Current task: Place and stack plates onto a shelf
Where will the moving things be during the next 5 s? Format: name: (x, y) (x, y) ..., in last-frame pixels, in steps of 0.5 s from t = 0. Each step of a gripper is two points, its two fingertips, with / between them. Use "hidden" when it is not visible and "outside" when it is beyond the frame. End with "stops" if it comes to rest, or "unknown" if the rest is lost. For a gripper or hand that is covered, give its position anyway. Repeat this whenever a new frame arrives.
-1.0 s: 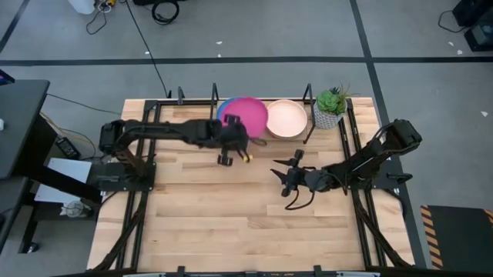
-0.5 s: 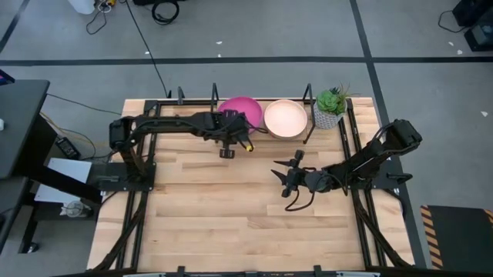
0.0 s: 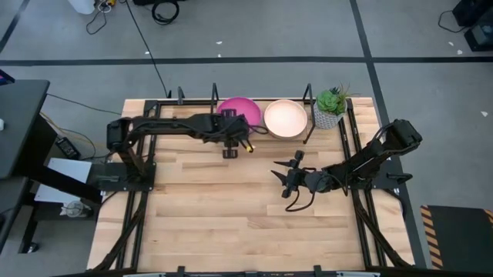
robot's left gripper: (238, 131)/(238, 137) (244, 147)/(244, 154) (232, 161)/(231, 168) (214, 161)/(214, 168) (206, 155)/(206, 162) (198, 156)/(198, 162) (194, 157)/(194, 164) stops
robot's right gripper: (271, 170)/(274, 162) (272, 172)/(273, 165) (287, 165)/(288, 160) (294, 163)/(295, 158) (298, 155)/(299, 150) (303, 152)/(304, 148) stops

